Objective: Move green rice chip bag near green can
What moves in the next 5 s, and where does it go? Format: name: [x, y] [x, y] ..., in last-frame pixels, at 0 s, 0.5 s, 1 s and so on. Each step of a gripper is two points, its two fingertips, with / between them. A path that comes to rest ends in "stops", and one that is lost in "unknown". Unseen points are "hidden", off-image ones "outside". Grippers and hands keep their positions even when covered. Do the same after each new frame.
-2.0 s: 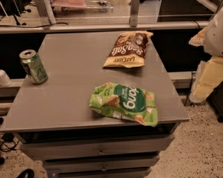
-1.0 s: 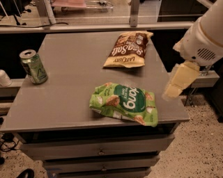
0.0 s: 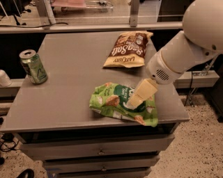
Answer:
green rice chip bag: [124, 104] [123, 103] [123, 103] [122, 103] [122, 103] [122, 86] [121, 66] [115, 60] [110, 55] [99, 44] [90, 41]
robot gripper: [130, 106]/[146, 69] [124, 106]/[137, 79] [118, 106]/[128, 88] [118, 105]/[125, 92] [118, 105]/[124, 93] [119, 89]/[125, 76] [118, 68]/[124, 57] [113, 63]/[119, 51] [108, 57]/[114, 46] [98, 47]/[103, 37] [89, 44]/[94, 33]

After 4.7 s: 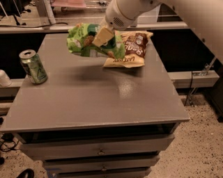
green rice chip bag: [96, 41] [87, 41] [81, 43] [76, 47] [74, 50] [70, 55] [68, 58] stops
robot gripper: [95, 44]/[100, 34] [86, 43]/[90, 33] [80, 46]/[84, 35] [77, 49]/[80, 39] [74, 52]/[77, 42] [70, 56]/[73, 46] [69, 59]/[71, 48] [68, 62]/[70, 47] [69, 65]/[70, 41] [70, 69]/[69, 34] [77, 67]/[76, 29]

